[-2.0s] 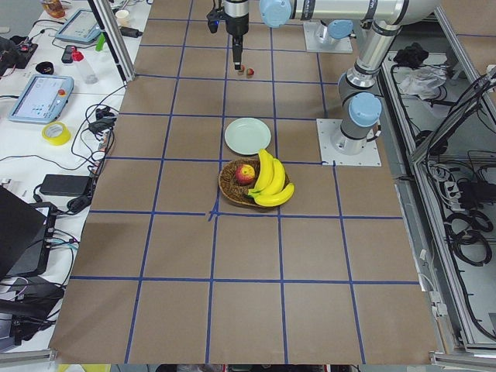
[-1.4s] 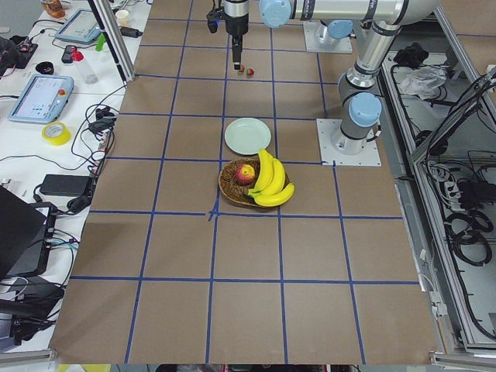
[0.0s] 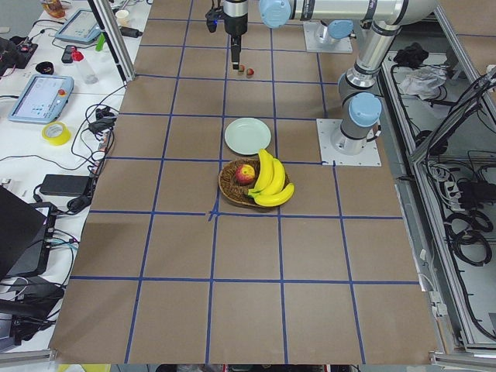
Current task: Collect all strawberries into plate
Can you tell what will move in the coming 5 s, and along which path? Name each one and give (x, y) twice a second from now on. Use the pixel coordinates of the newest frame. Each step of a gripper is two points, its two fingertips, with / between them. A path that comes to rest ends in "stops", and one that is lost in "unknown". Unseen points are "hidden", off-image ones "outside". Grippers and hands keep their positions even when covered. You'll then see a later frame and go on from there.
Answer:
red strawberry: (250, 72) (250, 72) (250, 72) (250, 72) (250, 72) (249, 72) (246, 71) (244, 71) (245, 78) (245, 84) (246, 87)
robot's right gripper: outside (231, 0)/outside (237, 50)/(240, 40) (243, 71)/(247, 61) (248, 75)/(251, 65) (252, 77)/(255, 69) (251, 76)/(252, 72) (245, 76)/(246, 73) (247, 87)/(248, 85) (246, 91)/(248, 88) (237, 76)/(240, 68)

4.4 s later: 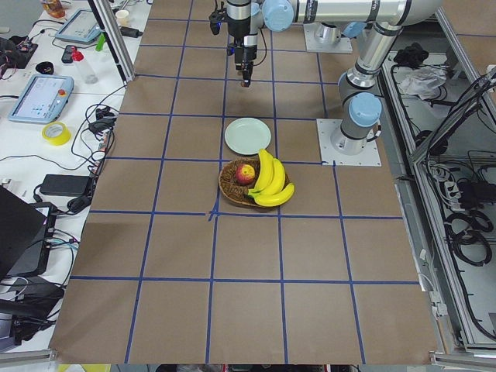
robot's left gripper: (237, 71)/(237, 55) (236, 71)/(236, 56) (236, 75)/(236, 60) (234, 85)/(233, 69) (235, 86)/(233, 70) (236, 82)/(235, 66) (241, 74)/(241, 59) (243, 74)/(244, 60) (239, 70)/(240, 56) (240, 69)/(241, 54) (247, 74)/(247, 60)
robot's right gripper: (247, 91)/(248, 89) (239, 83)/(242, 76) (235, 65)/(236, 55) (240, 67)/(241, 56) (240, 69)/(241, 59) (244, 73)/(245, 65) (243, 71)/(243, 70) (241, 69)/(241, 69) (240, 70)/(241, 66) (237, 69)/(238, 61) (234, 69)/(236, 63)

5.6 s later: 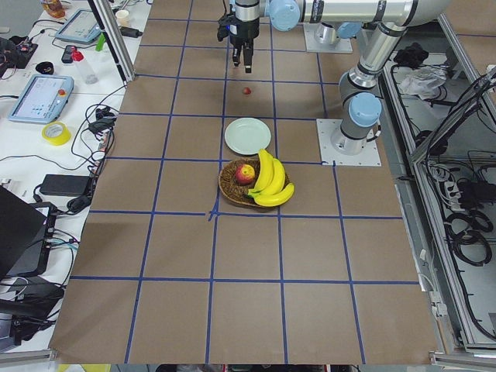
robot's right gripper: (237, 68)/(238, 65) (240, 76)/(241, 72) (243, 87)/(244, 83) (240, 90)/(243, 83) (232, 75)/(235, 64) (231, 40)/(231, 29) (241, 30)/(242, 20) (245, 32)/(244, 23) (243, 35)/(243, 28) (243, 33)/(242, 30) (237, 34)/(236, 31)

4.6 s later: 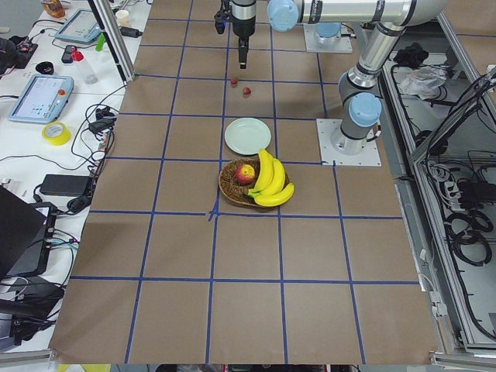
red strawberry: hidden hidden hidden (238, 81) (238, 86) (239, 91) stops
robot's left gripper: (243, 70)/(244, 54) (244, 69)/(245, 54) (246, 69)/(247, 54) (247, 73)/(248, 58) (248, 73)/(248, 59) (248, 72)/(248, 58) (248, 73)/(249, 59) (248, 75)/(248, 59) (243, 84)/(241, 68) (234, 92)/(233, 77) (242, 95)/(238, 80)
robot's right gripper: (242, 32)/(242, 29) (235, 38)/(234, 34) (237, 66)/(238, 62) (237, 83)/(239, 80) (242, 92)/(244, 89) (242, 93)/(244, 89) (232, 78)/(235, 71) (217, 37)/(221, 29) (222, 6)/outside outside outside

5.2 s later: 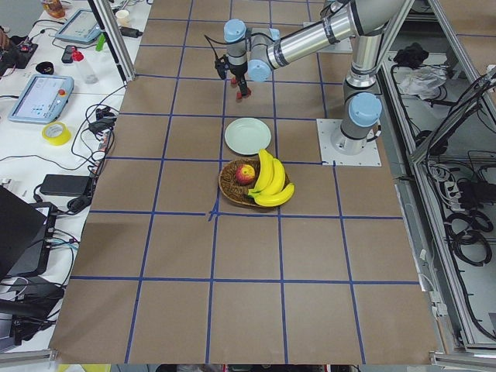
red strawberry: (239, 95) (239, 95) (239, 95) (238, 95) (231, 94) (229, 100) (238, 118) (247, 136) (256, 138) (262, 139) (263, 139)
robot's left gripper: (243, 96)/(238, 82) (243, 98)/(236, 84) (245, 101)/(237, 88) (245, 102)/(239, 93) (239, 98)/(236, 94) (228, 101)/(226, 97) (237, 121)/(236, 117) (249, 140)/(247, 136) (250, 142)/(248, 137) (241, 132)/(237, 118) (235, 99)/(231, 85)

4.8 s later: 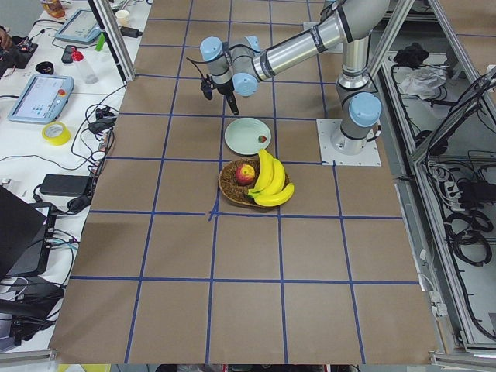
red strawberry: hidden hidden (246, 93) (241, 97) (235, 102) (234, 109) (238, 122) (237, 139) (236, 142) stops
robot's left gripper: (237, 114)/(232, 99) (239, 92)/(235, 77) (247, 99)/(244, 84) (248, 98)/(246, 90) (235, 96)/(233, 91) (235, 113)/(234, 108) (245, 133)/(244, 128) (244, 135)/(240, 122) (232, 107)/(229, 92) (231, 91)/(225, 75) (234, 87)/(227, 73)

